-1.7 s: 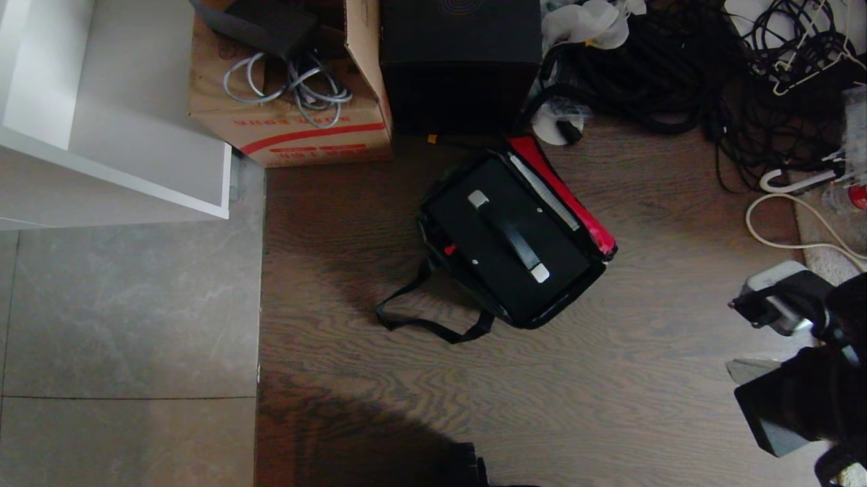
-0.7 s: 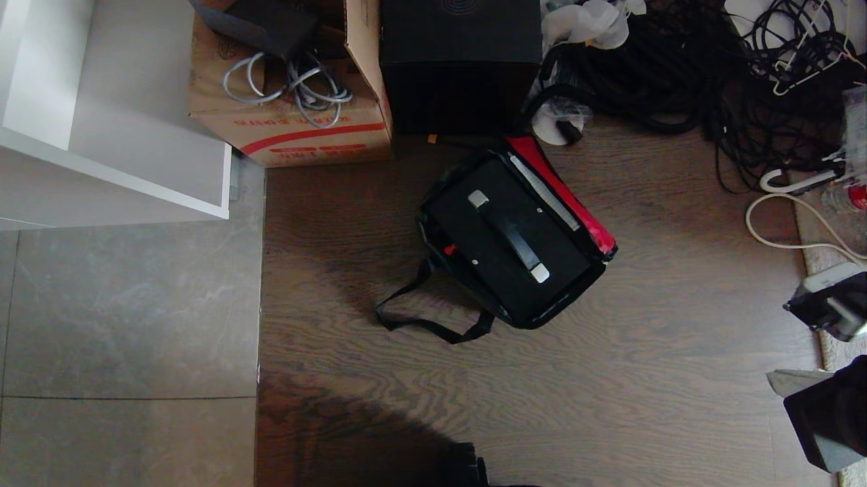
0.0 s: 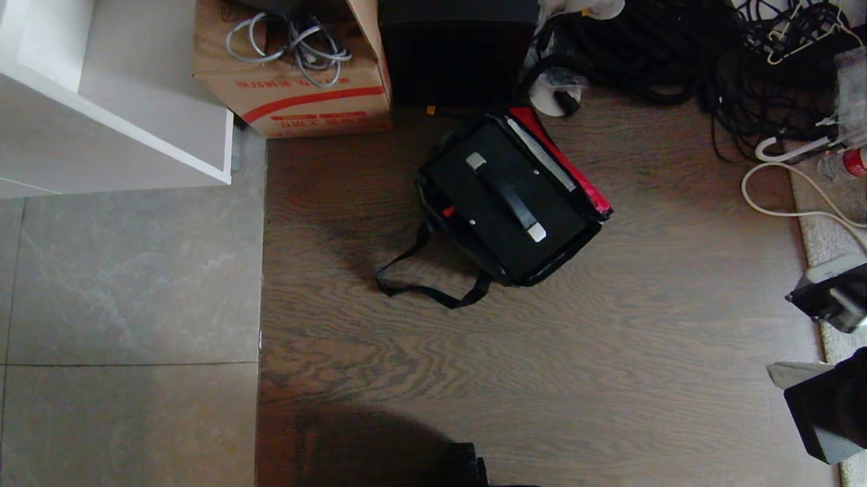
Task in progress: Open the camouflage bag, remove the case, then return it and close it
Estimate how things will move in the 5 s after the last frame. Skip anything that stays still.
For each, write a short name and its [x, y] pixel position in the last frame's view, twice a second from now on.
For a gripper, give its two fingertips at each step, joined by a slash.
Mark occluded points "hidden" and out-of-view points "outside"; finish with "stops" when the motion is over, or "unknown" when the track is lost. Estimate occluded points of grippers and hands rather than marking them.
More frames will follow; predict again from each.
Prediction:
camouflage bag with red lining: [512, 199] [514, 196] [524, 193] [551, 193] [556, 195] stops
robot's right gripper: [758, 350]/[760, 349] [757, 349]/[759, 349] [756, 347]/[758, 347] [754, 342]/[756, 341] [751, 341]/[753, 340] [678, 291]/[680, 291] [551, 254]/[553, 254] [457, 232]/[475, 231] [447, 215]/[490, 215] [441, 201]/[490, 201] [443, 210]/[494, 209]

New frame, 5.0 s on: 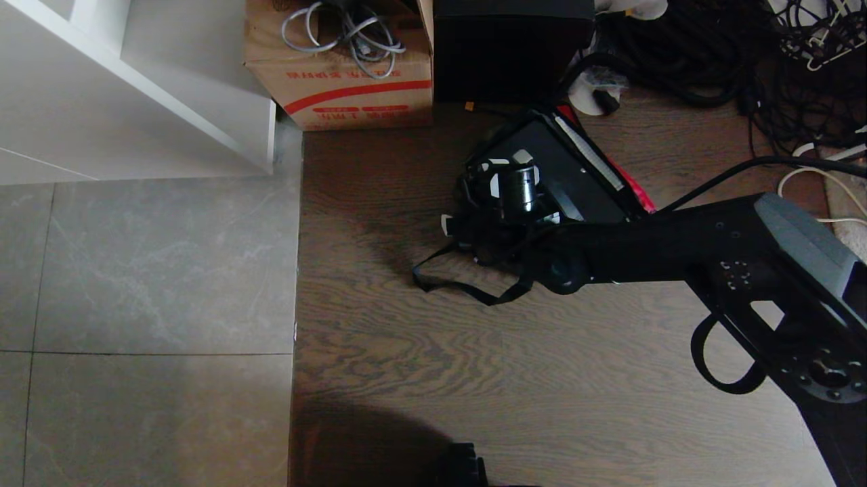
camouflage bag with red lining: [558, 196] [558, 196] [558, 196] [558, 196] [558, 196] [558, 196] [558, 196] [558, 196] [556, 197] [544, 199] [531, 202]
robot's right gripper: [443, 210]/[494, 209] [438, 214]/[489, 216] [419, 201]/[469, 209] [407, 152]/[463, 164] [423, 175]/[482, 184] [484, 191]/[515, 194] [656, 273]/[658, 273] [720, 270]/[722, 270] [733, 273]/[735, 273] stops

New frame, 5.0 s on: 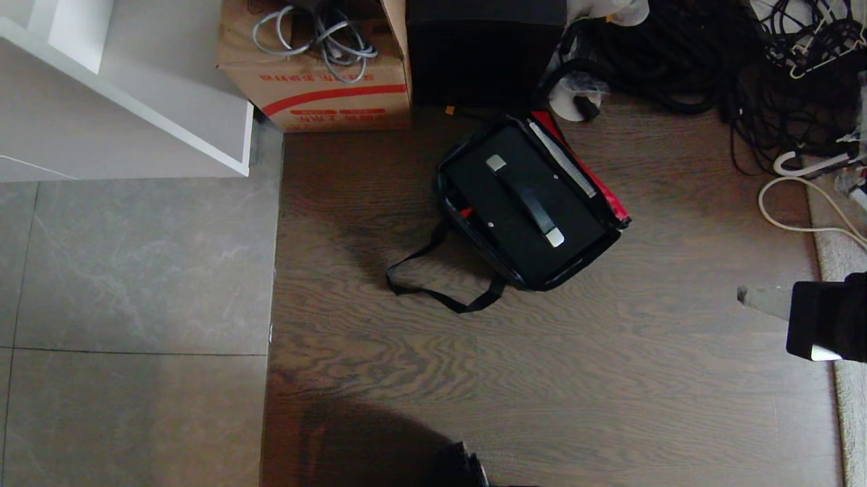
camouflage bag with red lining: [531, 202] [534, 227] [536, 252] [537, 268] [538, 276] stops
robot's right gripper: [736, 269]/[737, 269] [737, 268]/[739, 268] [740, 268]/[742, 268] [740, 268]/[742, 268] [735, 281]/[737, 281] [732, 293]/[734, 293] [704, 309]/[707, 311] [659, 278]/[692, 304] [657, 262]/[687, 304] [666, 265]/[711, 291] [658, 295]/[706, 317]

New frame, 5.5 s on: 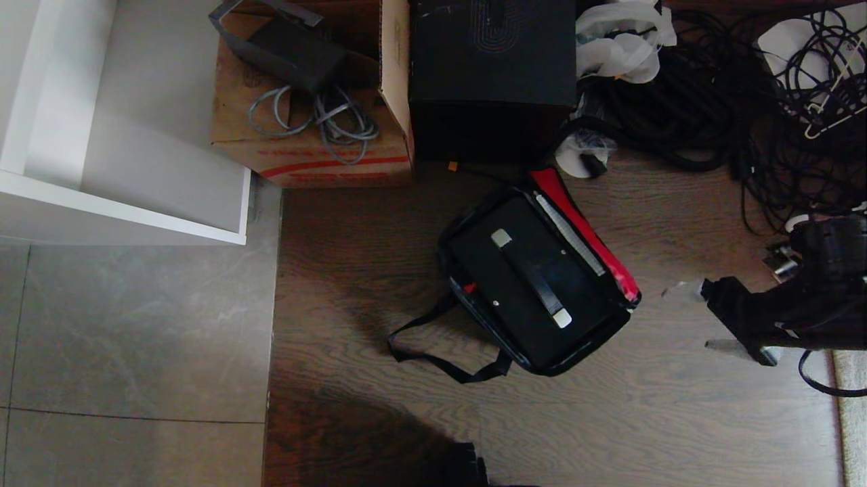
camouflage bag with red lining: [538, 276] [538, 276] [538, 276] [538, 276] [538, 276] [538, 276] [539, 276] [541, 277] [543, 276] [545, 270] [551, 262]
robot's right gripper: [665, 286]/[709, 329] [653, 257]/[678, 310] [635, 231]/[649, 281] [623, 251]/[640, 300] [621, 240]/[635, 289] [624, 226]/[635, 274] [629, 237]/[634, 258] [641, 239]/[641, 241] [631, 243]/[632, 245] [596, 253]/[609, 259] [556, 258]/[589, 265]

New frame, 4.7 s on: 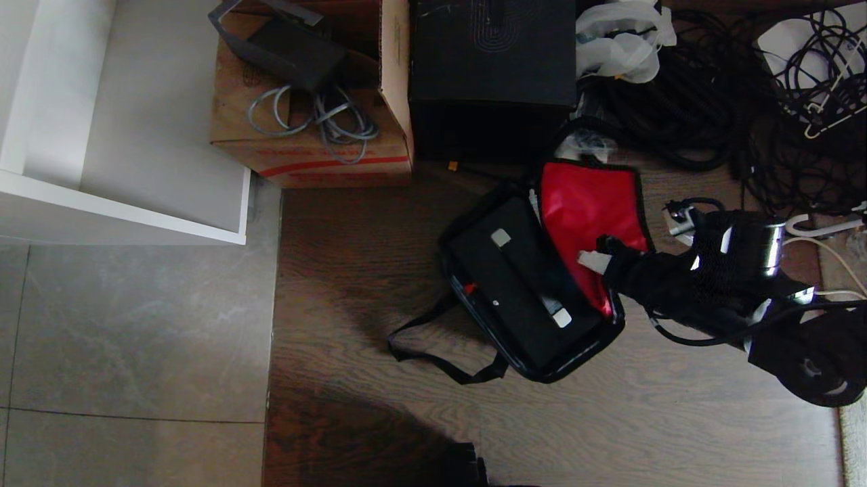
camouflage bag with red lining: [546, 268] [553, 260] [546, 258] [533, 270] [528, 276] stops
robot's right gripper: [582, 246]/[602, 255] [548, 273]/[585, 278] [556, 306]/[599, 307] [592, 338]/[632, 335] [633, 320]/[663, 323] [608, 280]/[648, 305] [596, 273]/[640, 313] [594, 288]/[620, 316] [641, 321]/[642, 321] [793, 425]/[795, 425] outside

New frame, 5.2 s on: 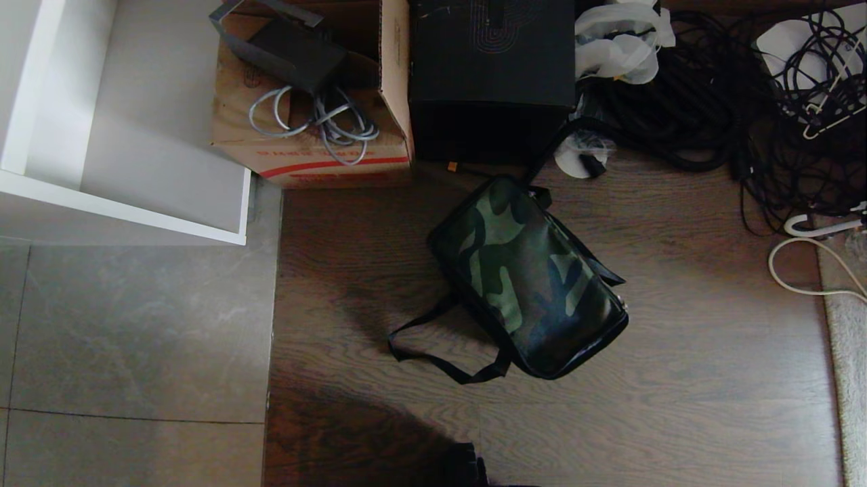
camouflage bag with red lining: [528, 276] [528, 276] [528, 276] [528, 276] [528, 276] [528, 276] [528, 277] [527, 280] [521, 293] [516, 308] [513, 318]

